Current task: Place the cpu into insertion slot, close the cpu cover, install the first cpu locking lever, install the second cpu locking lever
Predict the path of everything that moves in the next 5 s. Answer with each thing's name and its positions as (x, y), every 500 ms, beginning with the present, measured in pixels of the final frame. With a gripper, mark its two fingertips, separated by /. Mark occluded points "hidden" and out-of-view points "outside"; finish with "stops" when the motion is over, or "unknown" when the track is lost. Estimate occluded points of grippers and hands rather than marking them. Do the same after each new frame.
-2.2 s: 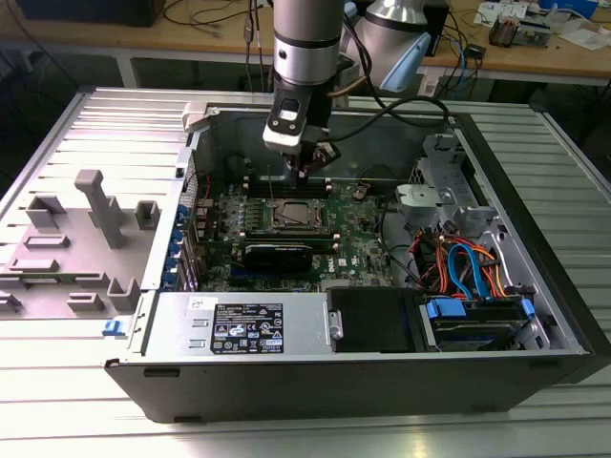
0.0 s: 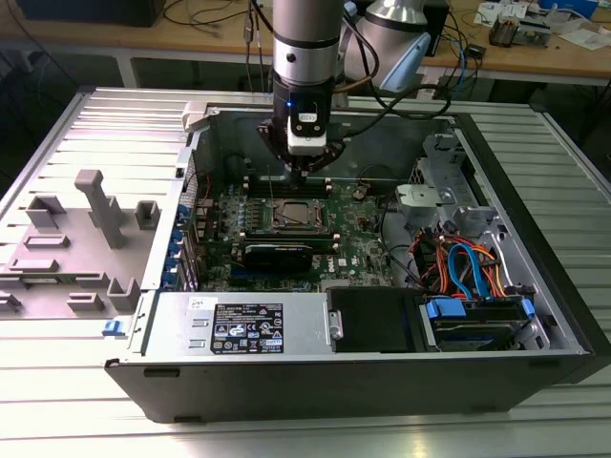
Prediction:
gripper: (298, 185)/(298, 184) (288, 184)/(288, 184) (284, 184)/(284, 184) (284, 184)/(284, 184) (284, 184)/(284, 184) (284, 184)/(284, 184) (284, 184)/(284, 184) (275, 185)/(275, 185) (264, 185)/(264, 185) (258, 185)/(258, 185) (258, 184)/(258, 184)

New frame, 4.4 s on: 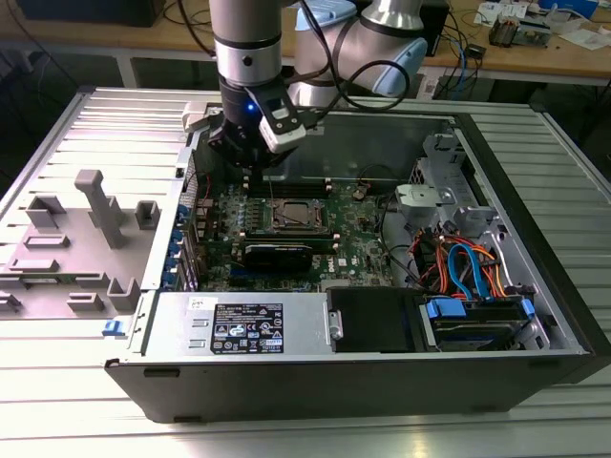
metal cpu locking lever: (271, 182) (271, 182) (271, 182) (271, 182) (271, 182) (271, 182) (272, 182) (272, 182) (277, 184) (288, 189) (291, 190)
gripper: (258, 185)/(258, 185) (258, 184)/(258, 184) (258, 182)/(258, 183) (258, 180)/(258, 180) (259, 177)/(259, 177) (262, 175)/(262, 175) (267, 175)/(267, 175) (268, 175)/(267, 175) (268, 175)/(267, 175) (270, 175)/(269, 175) (273, 176)/(273, 176)

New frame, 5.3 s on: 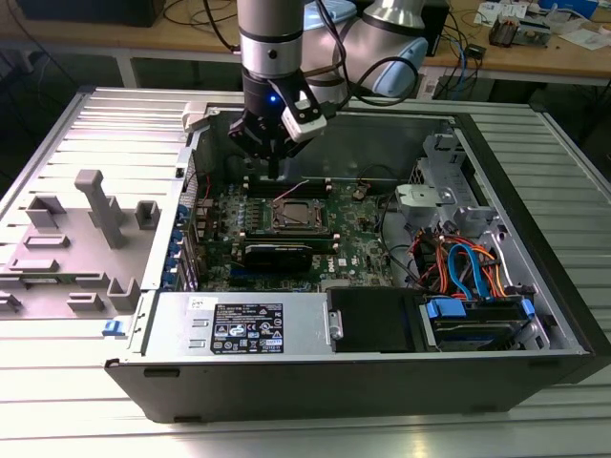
gripper: (274, 176)/(273, 176) (276, 176)/(276, 176) (277, 176)/(276, 176) (277, 177)/(277, 177) (281, 178)/(280, 178) (285, 181)/(284, 181) (288, 186)/(287, 186) stops

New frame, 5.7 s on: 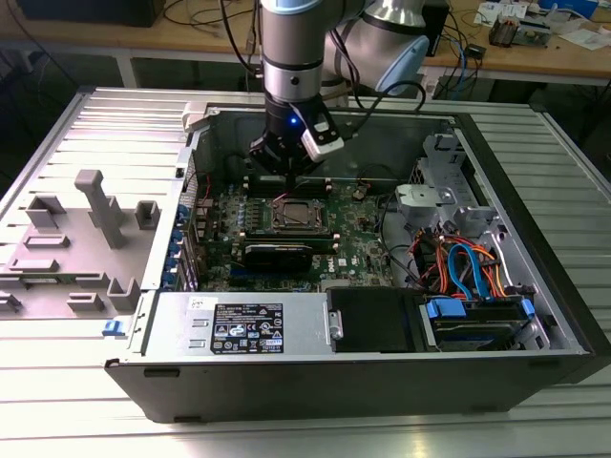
gripper: (290, 190)/(290, 190) (292, 190)/(292, 190) (295, 190)/(295, 190) (297, 192)/(296, 192) (299, 194)/(299, 194) (300, 195)/(300, 195) (302, 196)/(302, 196) stops

